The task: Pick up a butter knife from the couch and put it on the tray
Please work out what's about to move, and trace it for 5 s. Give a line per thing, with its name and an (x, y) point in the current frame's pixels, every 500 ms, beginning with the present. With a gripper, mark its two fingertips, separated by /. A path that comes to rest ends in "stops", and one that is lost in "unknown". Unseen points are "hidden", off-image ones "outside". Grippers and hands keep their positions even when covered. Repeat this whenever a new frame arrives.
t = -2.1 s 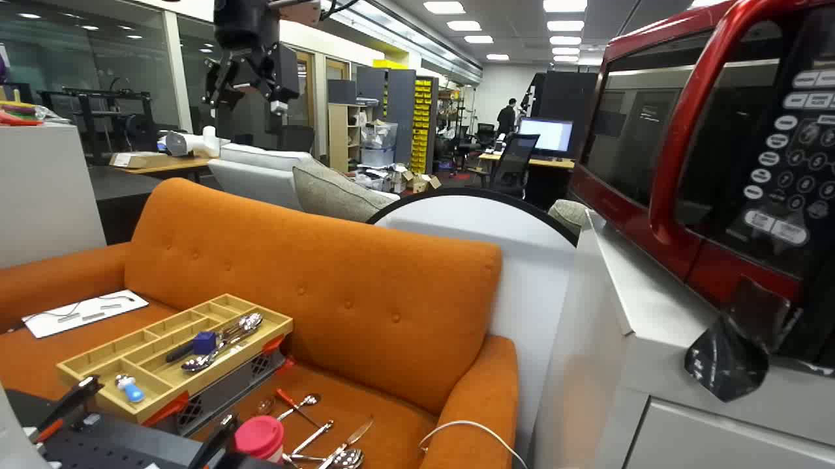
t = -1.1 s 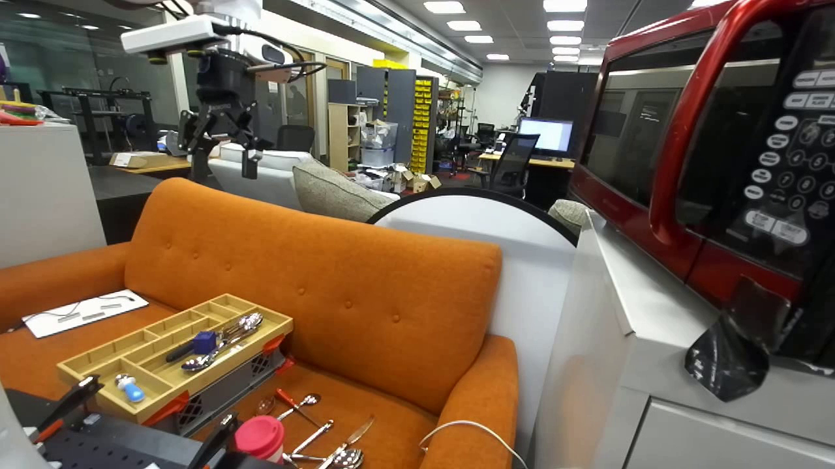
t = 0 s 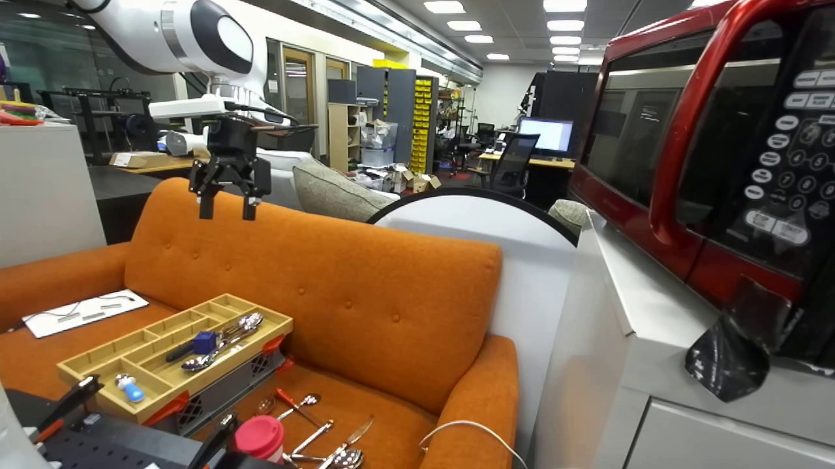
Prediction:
gripper: (251, 220)/(210, 219) (250, 240)/(213, 235) (261, 297)/(231, 289) (262, 298)/(232, 289) (259, 307)/(232, 296) (267, 330)/(248, 315) (280, 343)/(265, 327) (280, 342)/(265, 326) (282, 369)/(278, 348) (283, 393)/(288, 371) (282, 392)/(288, 370)

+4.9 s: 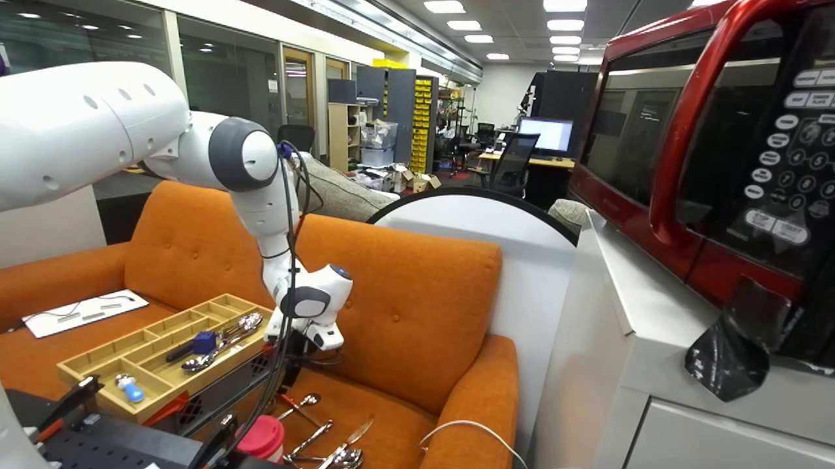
gripper: (283, 392)/(288, 370) (282, 401)/(291, 380) (282, 405)/(295, 385) (280, 398)/(297, 380) (279, 398)/(297, 380) (275, 404)/(296, 387) (271, 409)/(292, 393) (277, 407)/(291, 397) (277, 404)/(282, 401) (288, 404)/(292, 401) (288, 400)/(291, 396)

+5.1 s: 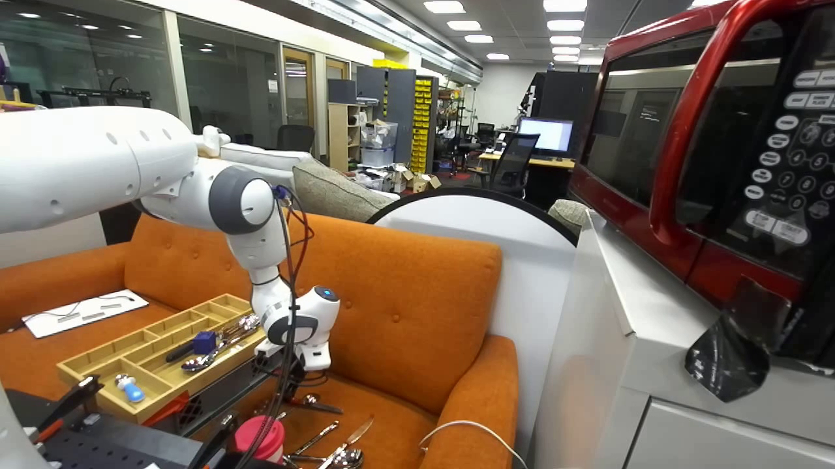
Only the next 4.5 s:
red-handled butter knife: (308, 405) (305, 393) (293, 375) (264, 359) (224, 347) (208, 325) (223, 348) stops
gripper: (287, 400)/(290, 396) (284, 399)/(285, 394) (275, 386)/(274, 381) (251, 359)/(248, 355) (219, 353)/(214, 350) (200, 334)/(195, 332) (220, 342)/(216, 340) (233, 346)/(222, 338) (246, 339)/(229, 325) (264, 358)/(254, 339)

